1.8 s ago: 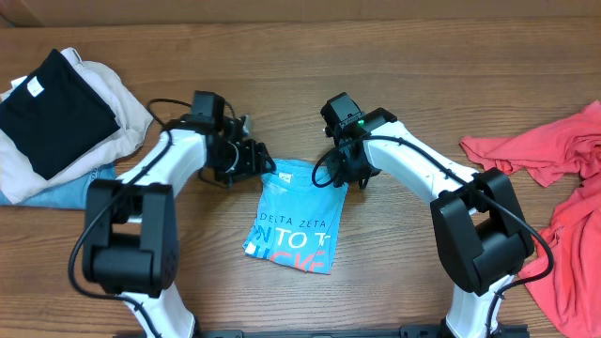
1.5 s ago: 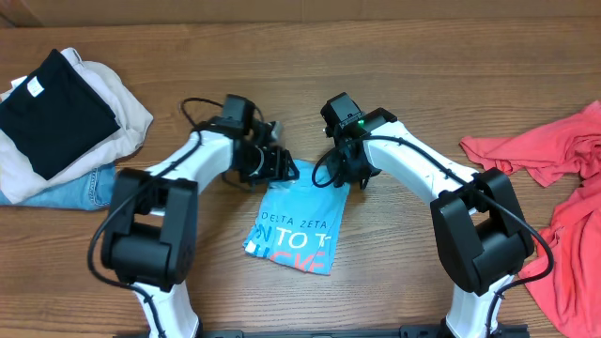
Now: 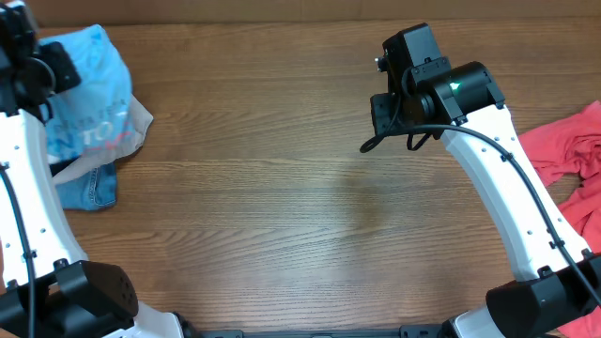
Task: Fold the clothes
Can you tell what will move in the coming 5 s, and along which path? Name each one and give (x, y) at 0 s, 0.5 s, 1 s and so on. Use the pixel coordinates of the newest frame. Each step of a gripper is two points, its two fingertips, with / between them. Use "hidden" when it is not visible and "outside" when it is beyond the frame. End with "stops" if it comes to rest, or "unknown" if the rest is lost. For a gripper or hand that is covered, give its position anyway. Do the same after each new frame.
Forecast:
light blue printed T-shirt: (81, 96) (58, 99) (59, 102) (56, 105) (49, 109) (46, 111) stops
robot's left gripper: (52, 67)/(54, 66) (26, 72)/(29, 71) (16, 71)/(18, 70) (9, 76)/(17, 72) outside/(14, 83) (38, 94)/(77, 65) (141, 77)/(189, 70) (184, 84)/(235, 90) (142, 100)/(206, 109) (108, 197)/(175, 192) (113, 227)/(176, 219)
robot's right gripper: (378, 121)/(401, 117) (379, 125)/(402, 121) (379, 127)/(402, 123) (379, 129)/(402, 125) (379, 130)/(402, 126) (375, 130)/(405, 126) (359, 110)/(409, 104) (420, 91)/(469, 103) (461, 118)/(516, 134) (454, 190)/(506, 205) (454, 193)/(505, 208)

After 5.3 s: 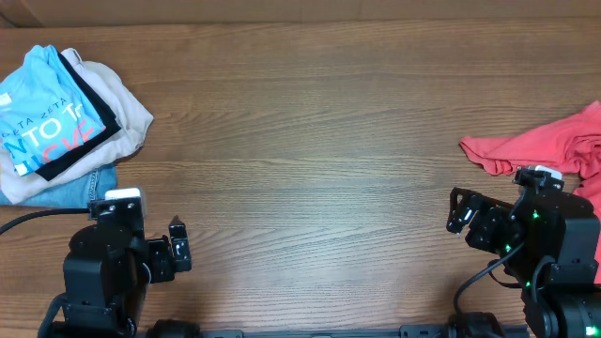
robot's left gripper: (113, 228)/(176, 220) (113, 228)/(176, 220) (113, 228)/(176, 220) (113, 228)/(176, 220) (113, 228)/(176, 220) (113, 228)/(176, 220) (117, 243)/(178, 235) (121, 190)/(182, 183) (130, 191)/(187, 183) (165, 198)/(216, 200) (167, 197)/(218, 200)
robot's right gripper: (453, 193)/(505, 208) (468, 222)/(521, 233) (449, 189)/(501, 186) (426, 192)/(473, 188) stops

